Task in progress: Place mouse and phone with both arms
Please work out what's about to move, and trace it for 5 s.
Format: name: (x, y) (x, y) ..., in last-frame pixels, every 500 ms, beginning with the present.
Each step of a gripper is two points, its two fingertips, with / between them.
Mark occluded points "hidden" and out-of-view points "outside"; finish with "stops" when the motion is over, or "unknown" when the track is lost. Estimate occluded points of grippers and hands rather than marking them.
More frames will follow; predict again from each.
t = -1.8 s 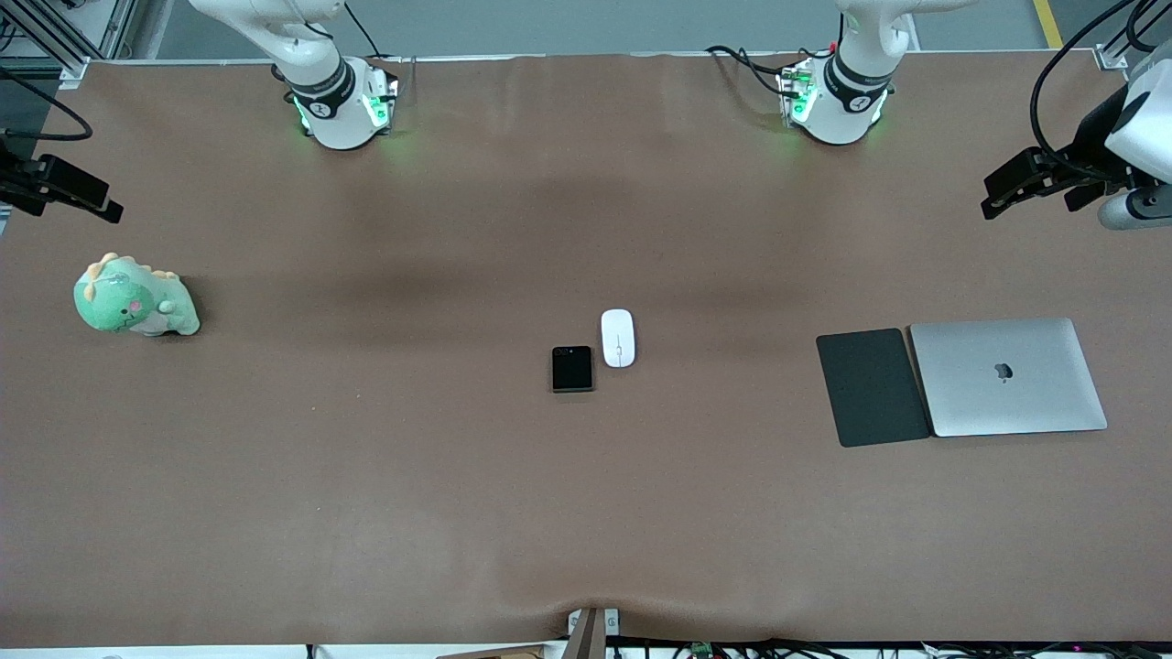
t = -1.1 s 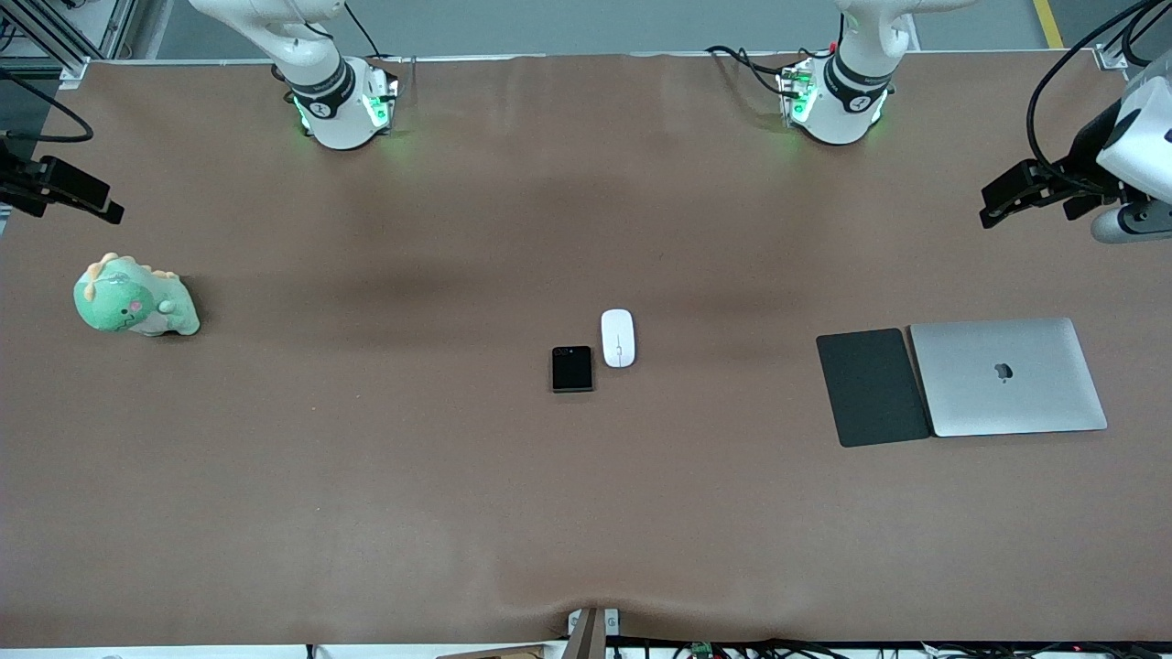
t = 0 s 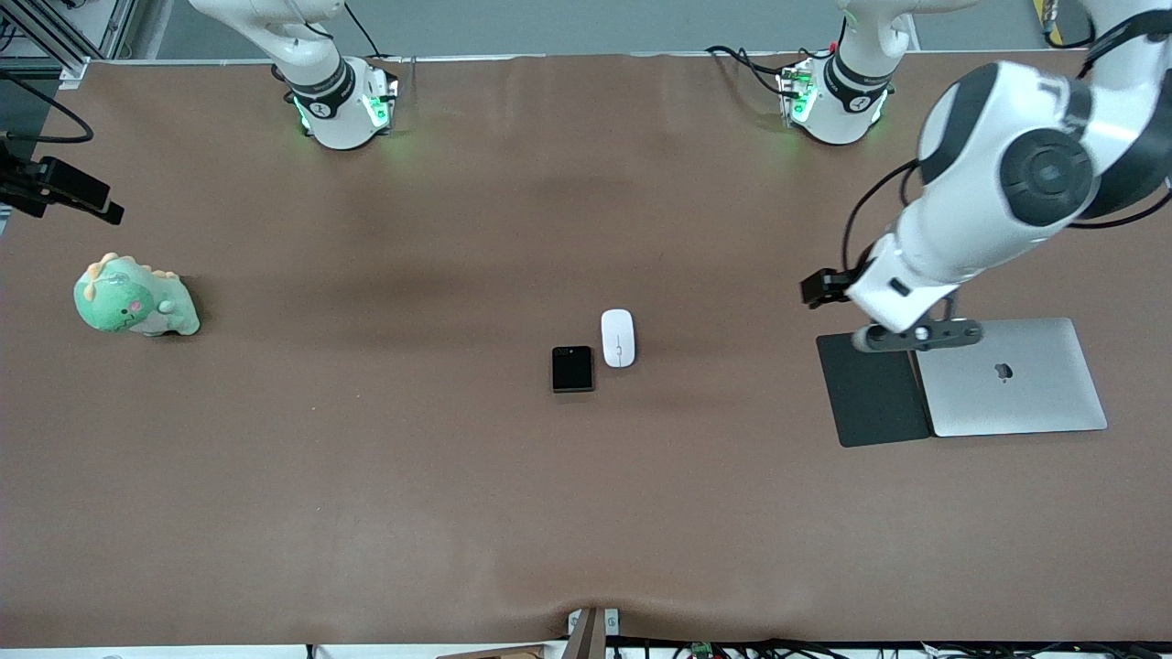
white computer mouse: (617, 337) (617, 337) hidden hidden hidden hidden hidden hidden hidden (797, 375) (831, 379)
robot's left gripper: (811, 303)/(875, 299) (697, 315)/(754, 312) (633, 331)/(684, 325) (601, 332)/(649, 326) (595, 337)/(640, 331) (598, 336)/(639, 331) (603, 338)/(632, 334) (617, 358)/(648, 353) (677, 374)/(710, 369) (758, 378)/(793, 374) (820, 384)/(855, 381)
robot's right gripper: (47, 210)/(118, 217) (47, 210)/(118, 217) (46, 210)/(117, 217) (46, 211)/(117, 217) (46, 211)/(117, 217) (50, 214)/(120, 221) (63, 224)/(133, 230) (73, 230)/(142, 235) (73, 230)/(142, 235) (91, 240)/(159, 244) (170, 294)/(236, 292)

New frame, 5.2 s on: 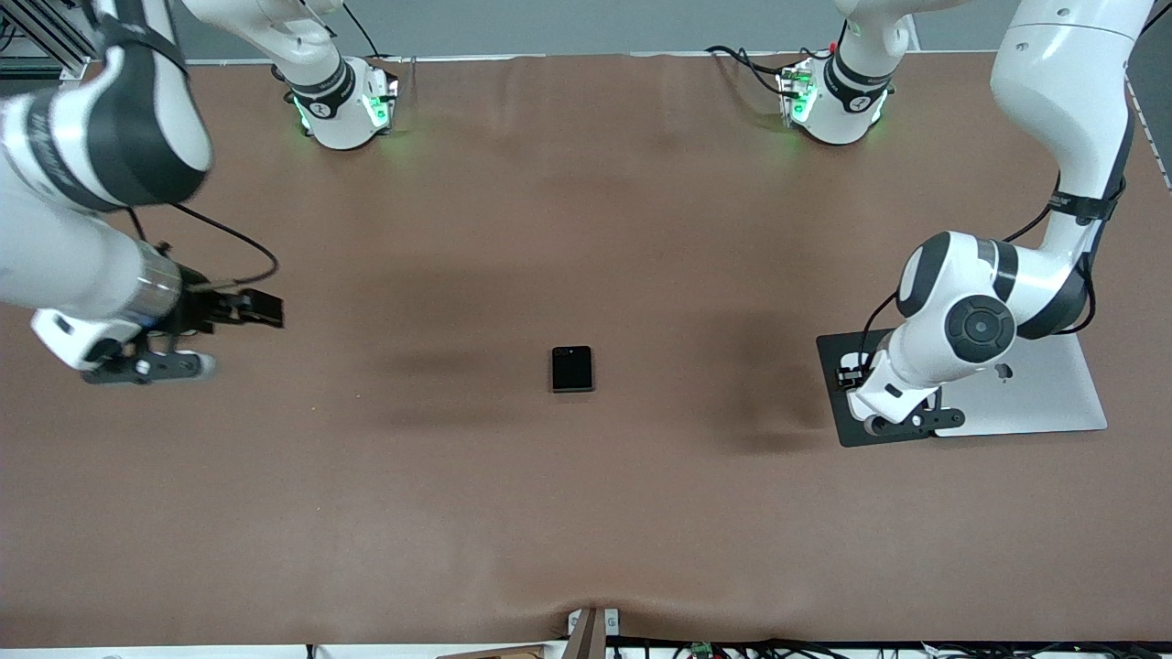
small black phone: (573, 368) (573, 368) (573, 368) (573, 368) (573, 368) (573, 368) (573, 368) (554, 381) (467, 408) (320, 402) (246, 361)
robot's left gripper: (844, 386)/(878, 382) (865, 388)/(898, 382) (865, 392)/(896, 386) (865, 393)/(896, 388) (860, 392)/(891, 387) (855, 392)/(885, 387) (855, 391)/(886, 388) (858, 392)/(889, 389) (855, 393)/(894, 389) (869, 407)/(921, 400) (913, 399)/(977, 391)
robot's right gripper: (215, 326)/(280, 321) (325, 377)/(384, 367) (450, 364)/(503, 354) (514, 365)/(563, 355) (549, 367)/(596, 357) (551, 375)/(598, 367) (550, 381)/(596, 372) (543, 394)/(582, 390) (434, 422)/(476, 429) (290, 414)/(330, 418) (220, 373)/(258, 373)

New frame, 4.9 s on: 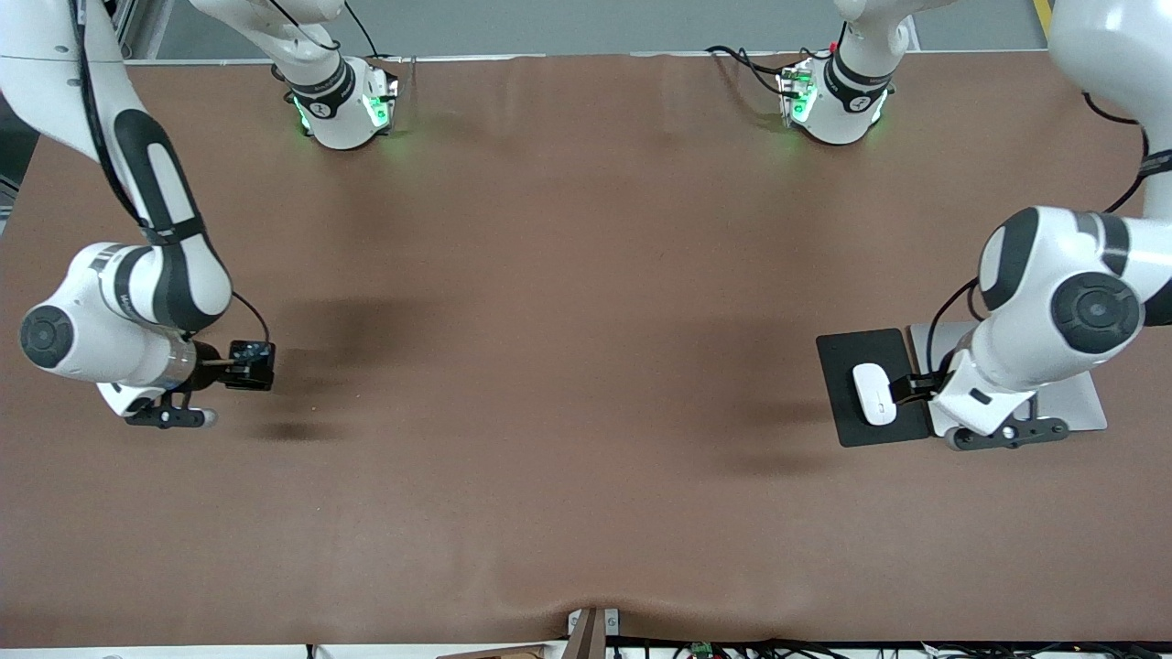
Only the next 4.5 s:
small black phone: (249, 364) (227, 344) stops
robot's left gripper: (903, 399)/(965, 391) (962, 360)/(1035, 350) (981, 284)/(1063, 277) (976, 246)/(1058, 243) (972, 236)/(1053, 232) (968, 224)/(1049, 221) (969, 210)/(1050, 207) stops
robot's right gripper: (229, 377)/(267, 378) (210, 355)/(245, 356) (205, 348)/(239, 350) (200, 349)/(241, 352) (195, 383)/(241, 384) (178, 358)/(230, 360) (131, 284)/(192, 286) (67, 225)/(137, 230) (60, 213)/(130, 220) (57, 212)/(127, 219)

